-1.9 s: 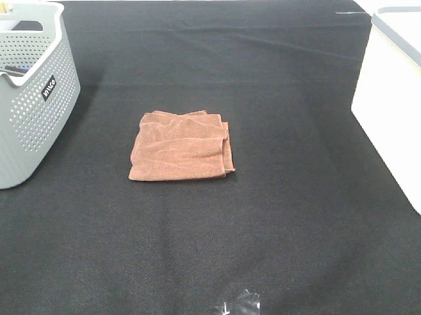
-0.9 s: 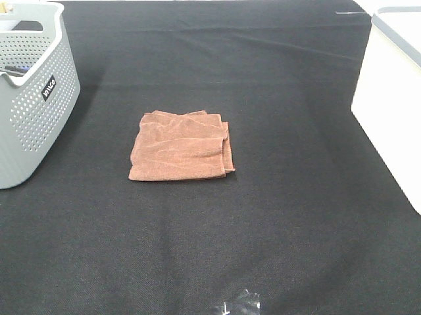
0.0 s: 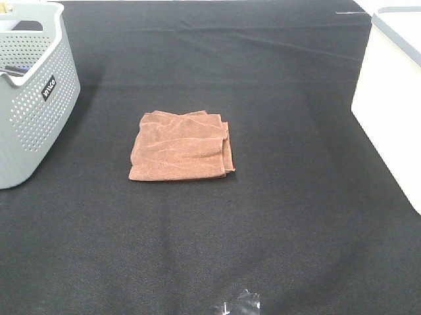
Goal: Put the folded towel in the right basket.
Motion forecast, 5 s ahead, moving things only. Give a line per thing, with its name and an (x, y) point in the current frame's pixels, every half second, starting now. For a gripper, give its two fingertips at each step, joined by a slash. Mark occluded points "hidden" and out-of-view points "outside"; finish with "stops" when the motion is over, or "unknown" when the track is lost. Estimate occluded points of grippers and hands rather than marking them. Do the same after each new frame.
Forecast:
folded orange-brown towel: (182, 146) (182, 146) (182, 146) (182, 146) (182, 146) (182, 146) (182, 146) (182, 146) (182, 146) (177, 148) (164, 151)
black robot gripper: outside outside outside outside outside (304, 87)/(358, 111) (233, 110)/(273, 129) (225, 125)/(262, 144) (220, 127)/(256, 145) (161, 137)/(197, 152) (158, 154)/(171, 158)

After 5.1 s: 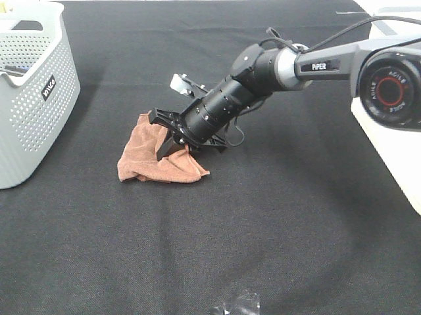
folded orange-brown towel: (160, 152) (165, 115) (199, 5) hidden hidden hidden hidden hidden hidden hidden hidden
black robot gripper: (159, 159)/(164, 159) (152, 110)/(158, 112) outside outside outside outside outside outside outside outside outside

